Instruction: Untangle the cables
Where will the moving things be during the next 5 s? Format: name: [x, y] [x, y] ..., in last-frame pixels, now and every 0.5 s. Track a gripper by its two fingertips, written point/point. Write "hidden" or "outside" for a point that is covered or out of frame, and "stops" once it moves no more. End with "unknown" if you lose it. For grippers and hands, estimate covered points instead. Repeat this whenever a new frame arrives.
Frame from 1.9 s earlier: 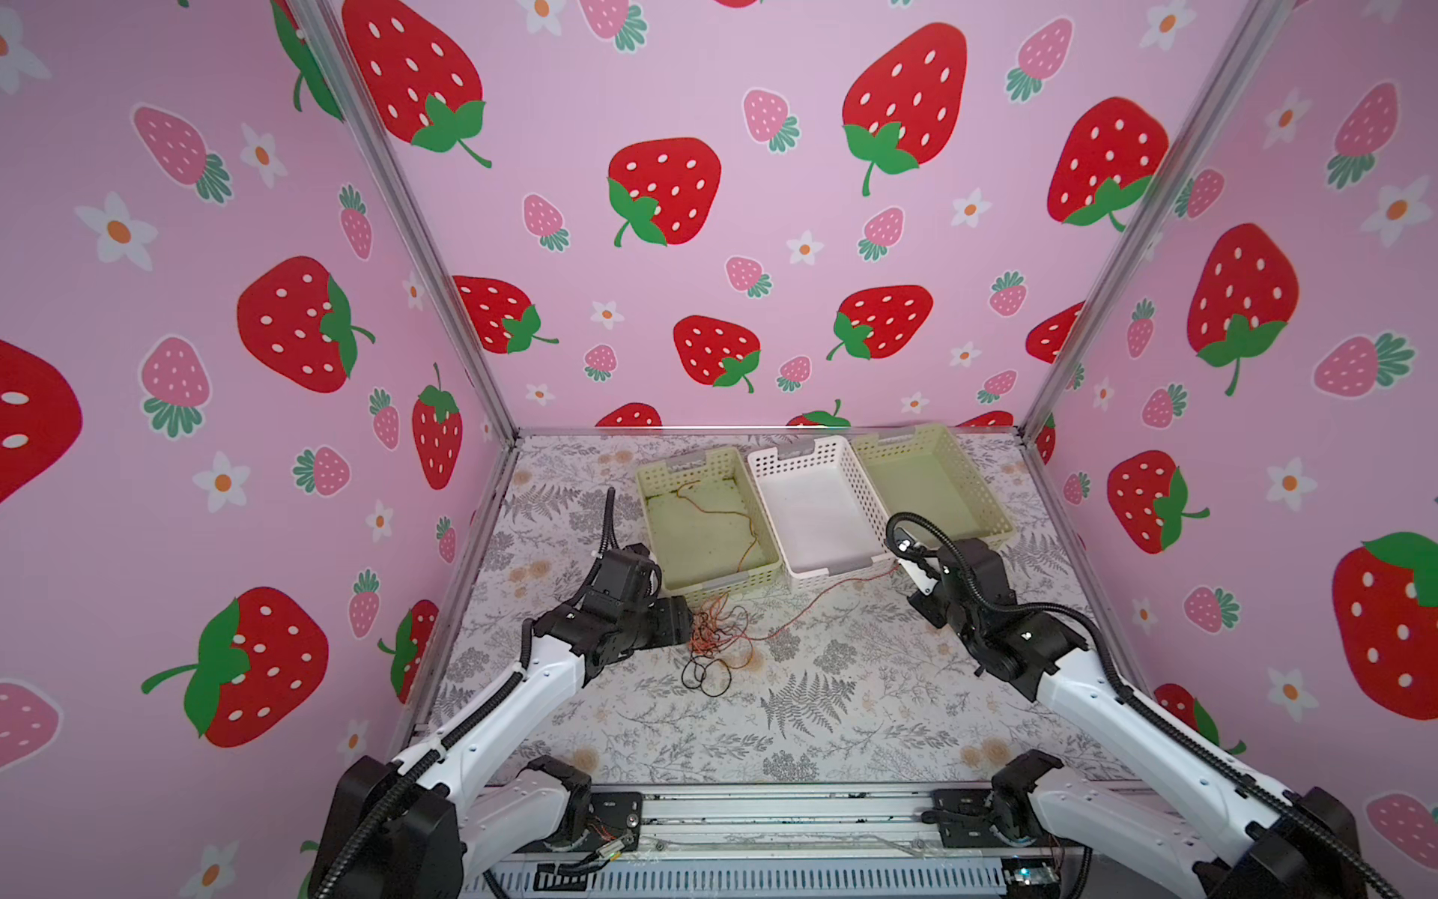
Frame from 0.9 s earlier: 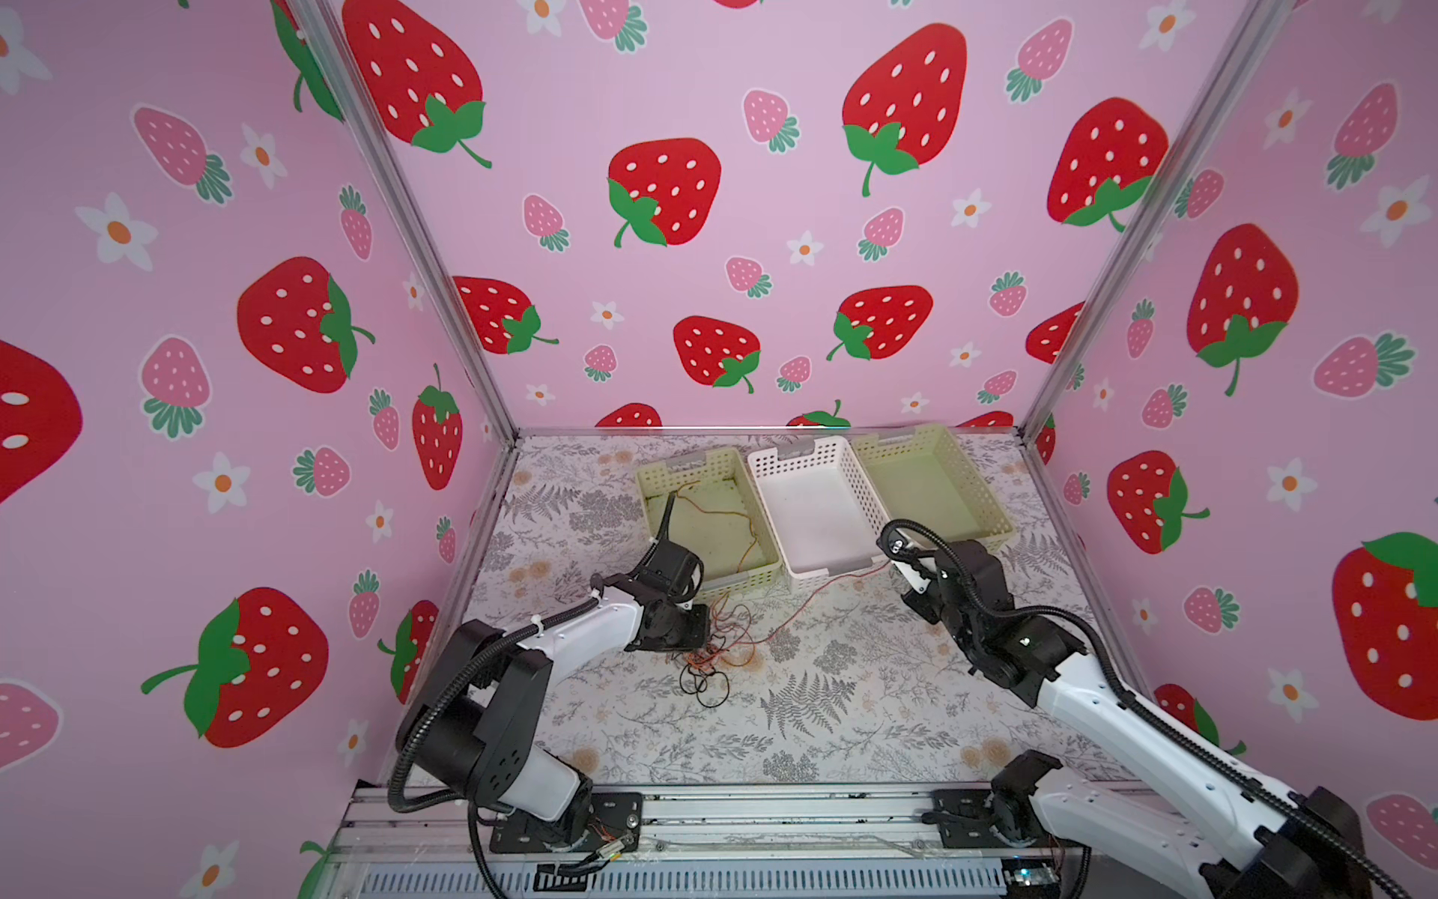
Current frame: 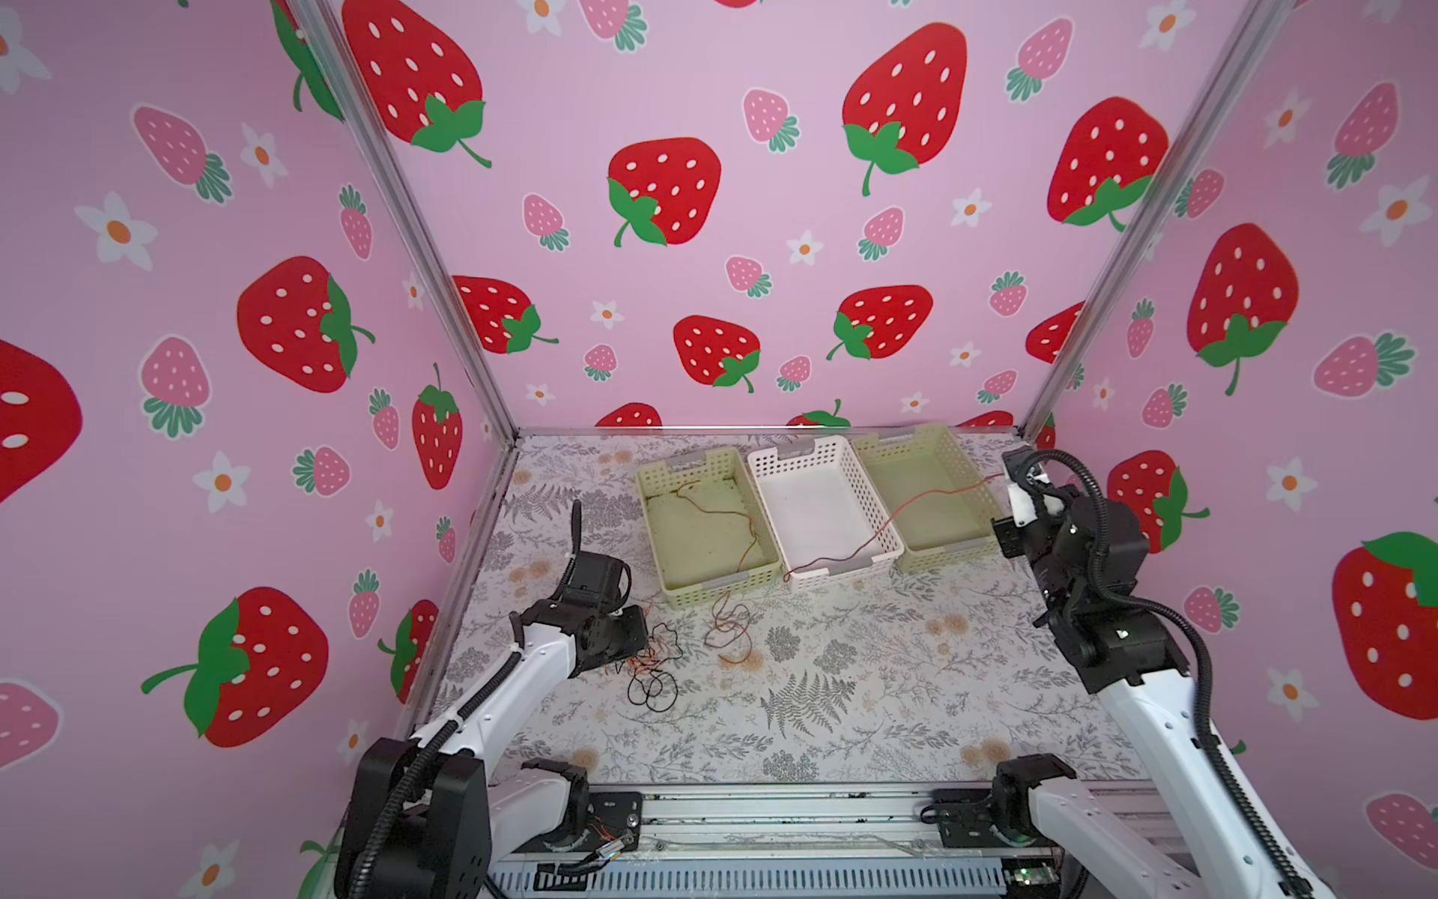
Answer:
long orange cable: [836, 551] [822, 521] [793, 514] [764, 506] [738, 513] [714, 530] [690, 546] [692, 549] [701, 550] stops
short black cable: [663, 647] [674, 652] stops
robot's left gripper: [634, 641]/[634, 641] [650, 645]/[650, 645] [658, 650]/[658, 650] [661, 648]/[661, 648] [663, 649]/[663, 649] [665, 653]/[665, 653] [669, 654]/[669, 654] [669, 653]/[669, 653] [654, 648]/[654, 648] stops
robot's right gripper: [1022, 481]/[1023, 481] [945, 443]/[945, 443] [879, 386]/[880, 386] [860, 356]/[860, 356] [792, 430]/[793, 430] [736, 461]/[736, 460] [709, 490]/[710, 490] [712, 492]/[712, 492] [712, 511]/[728, 484] [731, 489]/[750, 452] [745, 491]/[759, 452]

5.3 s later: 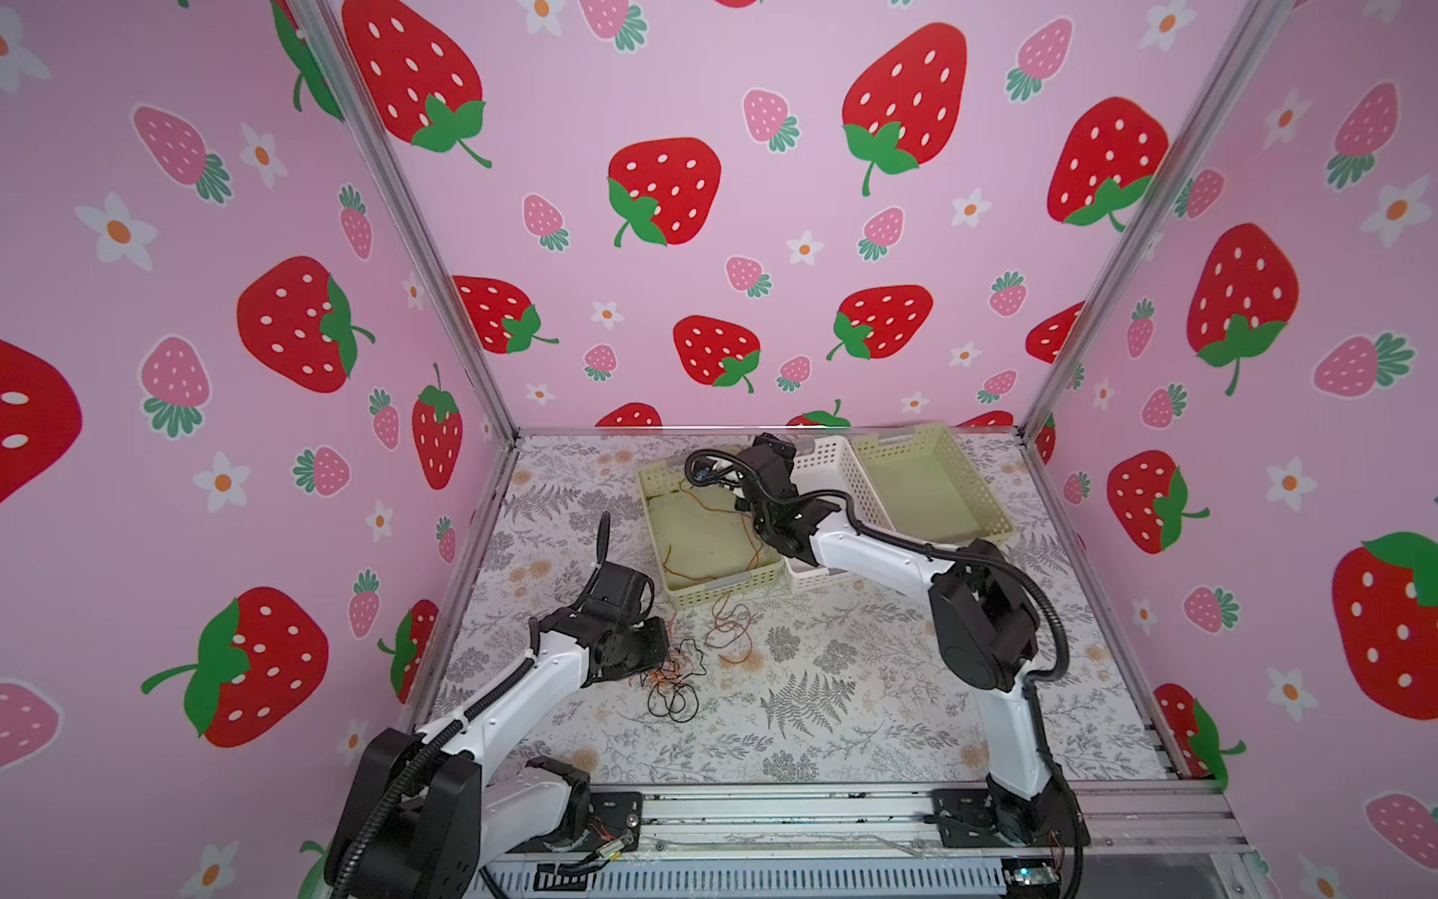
red-orange cable: [726, 629] [730, 631] [734, 633] [735, 634] [735, 634] [735, 636] [735, 636] [735, 636] [737, 634] [739, 629] [737, 586]
curly orange cable: [667, 668] [707, 655] [747, 643] [756, 635] [758, 631] [782, 614] [837, 600] stops
long black cable: [672, 694] [708, 684] [743, 674] [752, 668] [760, 656] [774, 626] [816, 614] stops
short black cable: [683, 659] [723, 654] [763, 650] [768, 648] [763, 641] [781, 620] [831, 610] stops
robot's left gripper: [660, 655]/[660, 655] [707, 651]/[707, 651] [753, 628]/[753, 628] [745, 621]/[757, 629] [737, 629]/[742, 633] [745, 610]/[746, 611] [725, 623]/[746, 635] [706, 633]/[727, 643] [713, 629]/[721, 632] [721, 634]/[721, 634] [736, 563]/[736, 563]
robot's right gripper: [751, 472]/[770, 433] [771, 581]/[785, 548] [759, 618]/[762, 606] [781, 597]/[781, 597] [789, 592]/[789, 592] [821, 568]/[821, 567] [866, 563]/[866, 563] [881, 569]/[881, 569] [876, 574]/[886, 567] [876, 573]/[894, 563] [880, 570]/[903, 557]

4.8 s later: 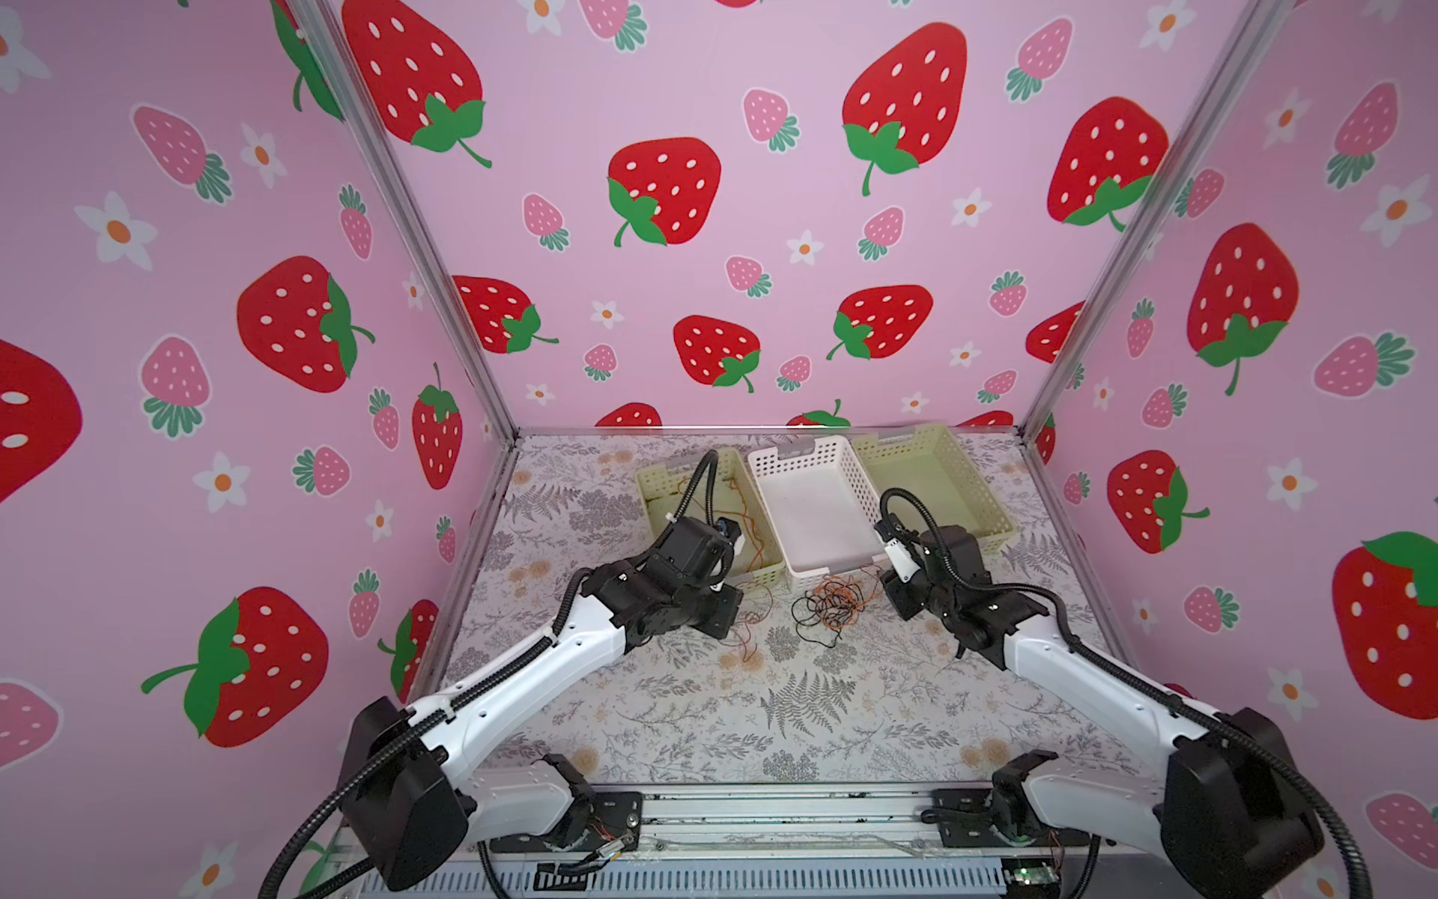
red-orange cable: [739, 625] [733, 528] [719, 542] [715, 544] [715, 548] hidden [715, 548] [715, 548] [715, 548] [715, 548] hidden
curly orange cable: [836, 600] [836, 600] [836, 600] [836, 600] [834, 602] [834, 602] [836, 602] [839, 602] [834, 609] [819, 622] [804, 632]
short black cable: [829, 611] [829, 611] [829, 611] [829, 611] [829, 611] [830, 612] [831, 613] [832, 614] [829, 617] [817, 626] [803, 635]
robot's left gripper: [728, 605]/[728, 605] [718, 500]/[718, 500] [704, 527]/[704, 527] [688, 531]/[701, 532] [705, 523]/[737, 534] [727, 572]/[753, 588] [790, 626]/[808, 645] [807, 625]/[811, 630] [804, 624]/[804, 624] [801, 618]/[801, 618] [790, 614]/[790, 614]
robot's right gripper: [880, 570]/[901, 558] [878, 575]/[904, 561] [869, 579]/[898, 566] [859, 582]/[889, 566] [841, 589]/[867, 573] [848, 583]/[877, 567] [858, 581]/[892, 567] [860, 598]/[891, 587] [843, 606]/[874, 590] [825, 599]/[851, 582] [831, 591]/[847, 573]

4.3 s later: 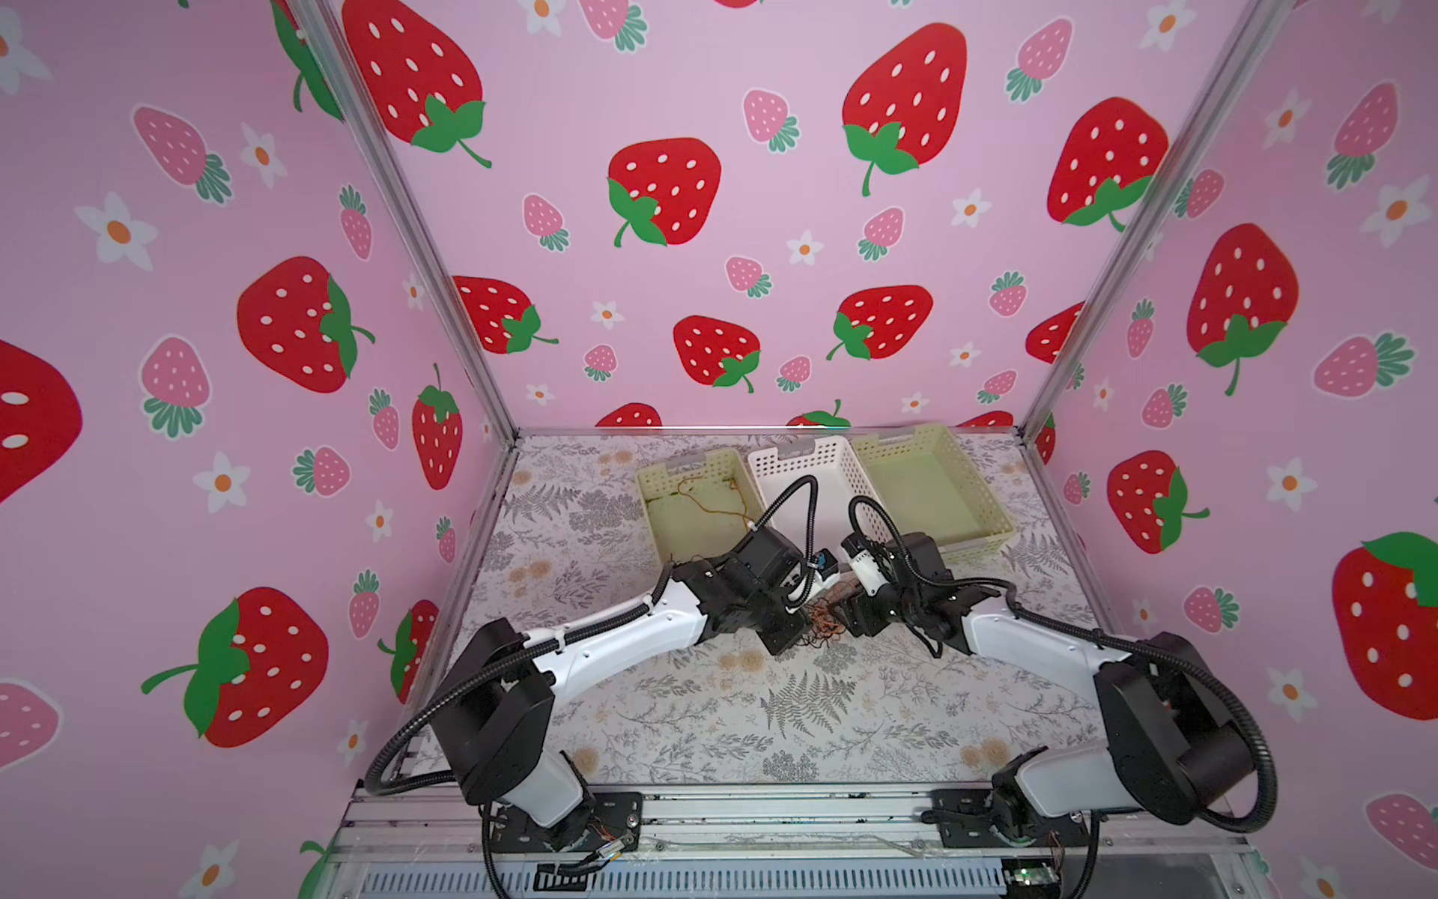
curly orange cable: [825, 618] [810, 628] [796, 637] [784, 644] [783, 637] [782, 630] [787, 605] [795, 610] [765, 640] stops
long black cable: [811, 620] [801, 625] [790, 630] [781, 632] [779, 624] [776, 617] [774, 596] [773, 597] [758, 619] [762, 610] [771, 609]
short black cable: [822, 623] [809, 631] [795, 640] [784, 646] [784, 640] [784, 634] [790, 614] [792, 619] [768, 648] [765, 636] [772, 632]
robot's left gripper: [804, 623]/[804, 623] [794, 617]/[794, 617] [787, 608]/[787, 608] [786, 601]/[786, 601] [781, 586]/[781, 586] [774, 568]/[774, 568] [745, 572]/[745, 572] [727, 574]/[727, 574] [767, 574]/[767, 574] [774, 551]/[774, 551] [786, 554]/[786, 554]
robot's right gripper: [828, 604]/[855, 587] [831, 594]/[852, 578] [810, 634]/[823, 614] [789, 635]/[798, 620] [777, 636]/[785, 624] [782, 630]/[782, 629] [824, 600]/[824, 600] [825, 581]/[825, 581] [824, 613]/[839, 600] [786, 632]/[800, 603] [797, 626]/[812, 594]

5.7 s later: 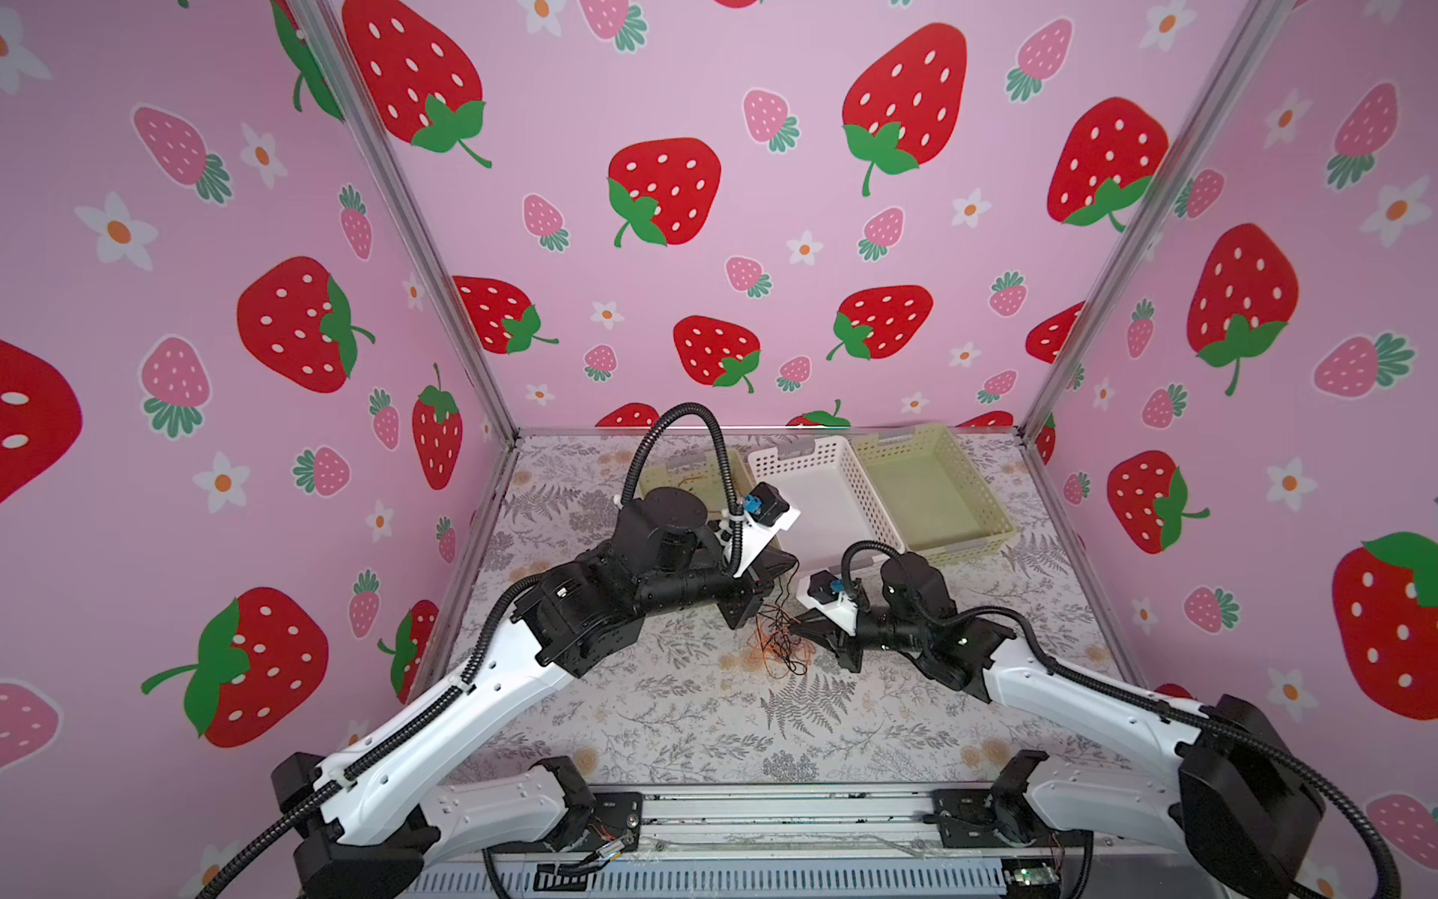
long black cable: [777, 611] [749, 583] [720, 554] [726, 557] [740, 567] [747, 572] [758, 554] [763, 527] [755, 507] [755, 492] [753, 481]
short black cable: [784, 645] [775, 624] [766, 602] [759, 609] [752, 623] [749, 625] [748, 625] [752, 615] [762, 607] stops
robot's left gripper: [795, 562]/[795, 562] [735, 534]/[735, 534] [664, 487]/[664, 487] [669, 492]/[669, 492] [721, 488]/[721, 488] [744, 486]/[744, 486] [762, 473]/[762, 473] [753, 441]/[753, 441] [720, 423]/[720, 423] [732, 398]/[732, 398] [731, 370]/[731, 370]
robot's right gripper: [790, 628]/[791, 624] [843, 575]/[843, 575] [886, 591]/[886, 591] [902, 589]/[919, 584] [813, 618]/[834, 582] [777, 605]/[793, 565] [755, 616]/[762, 579] [749, 597]/[749, 597] [757, 586]/[757, 586] [772, 616]/[777, 598] [772, 625]/[779, 604]

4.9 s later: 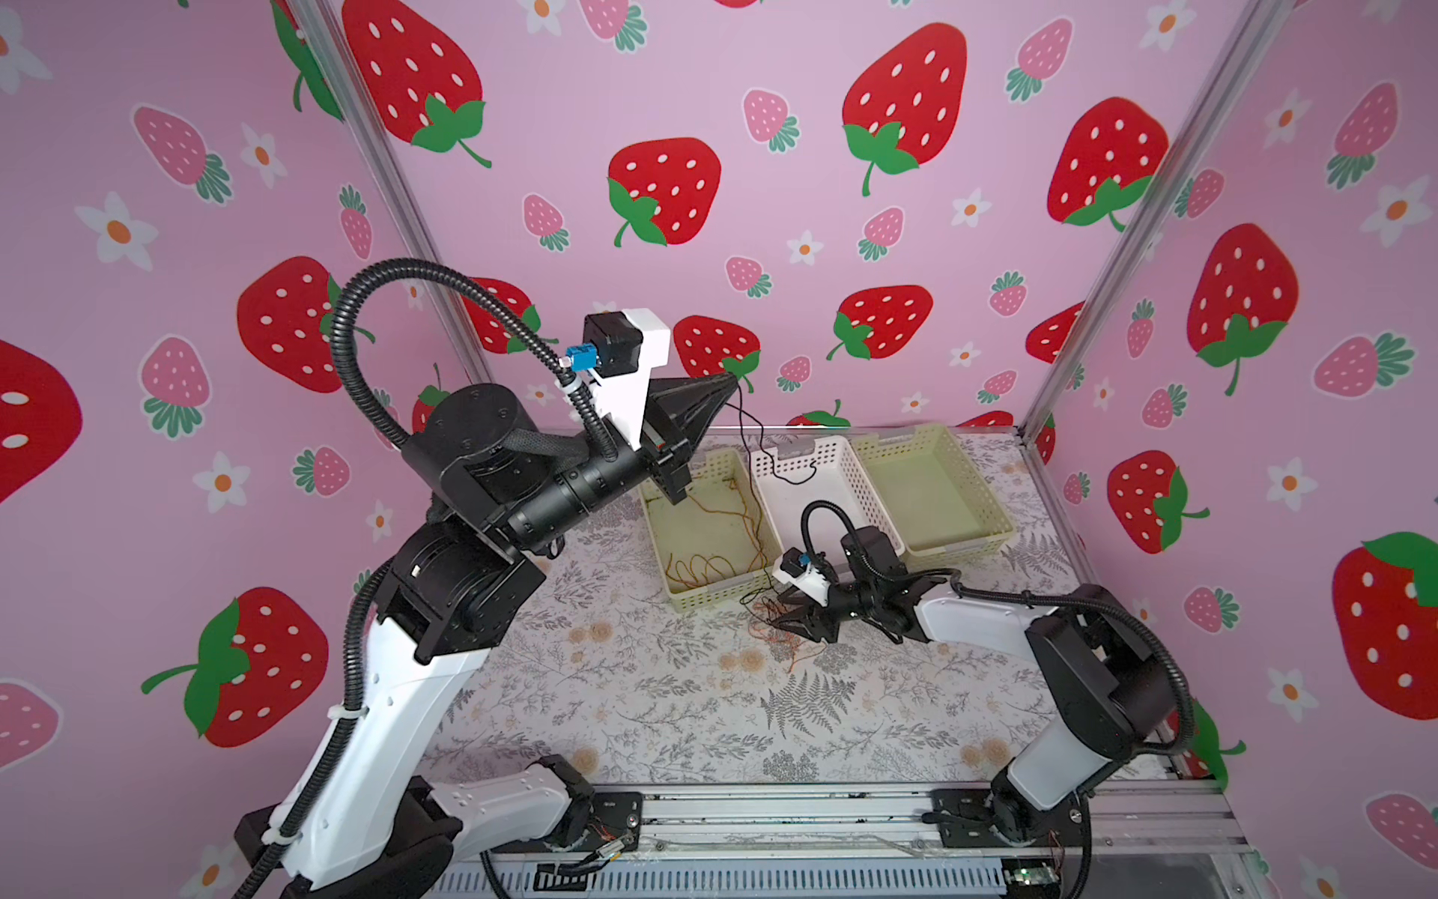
curly orange cable: [782, 627] [771, 620] [780, 616] [813, 593] [873, 582] [909, 578] [913, 580] [901, 589] stops
long black cable: [757, 483] [737, 474] [730, 456] [703, 467] [708, 466] [626, 434] [580, 432] [668, 452] [730, 409] [788, 385] [818, 438]
short black cable: [766, 609] [755, 618] [768, 605] [795, 589] [861, 573] [917, 573] [932, 580] [906, 591] stops
robot's left gripper: [737, 380]/[737, 380] [707, 343]/[707, 343] [690, 311]/[690, 311] [634, 329]/[634, 329] [551, 325]/[551, 325] [536, 328]/[536, 328] [555, 331]/[555, 331] [629, 303]/[629, 303] [730, 249]/[730, 249] [796, 256]/[796, 256] [826, 305]/[826, 305]
robot's right gripper: [772, 621]/[779, 599] [777, 627]/[782, 613] [786, 621]/[790, 614] [829, 594]/[830, 594] [924, 596]/[925, 595] [977, 576]/[978, 576] [981, 577]/[998, 576] [944, 585]/[973, 582] [931, 586]/[961, 582] [924, 586]/[953, 582] [921, 585]/[950, 581]

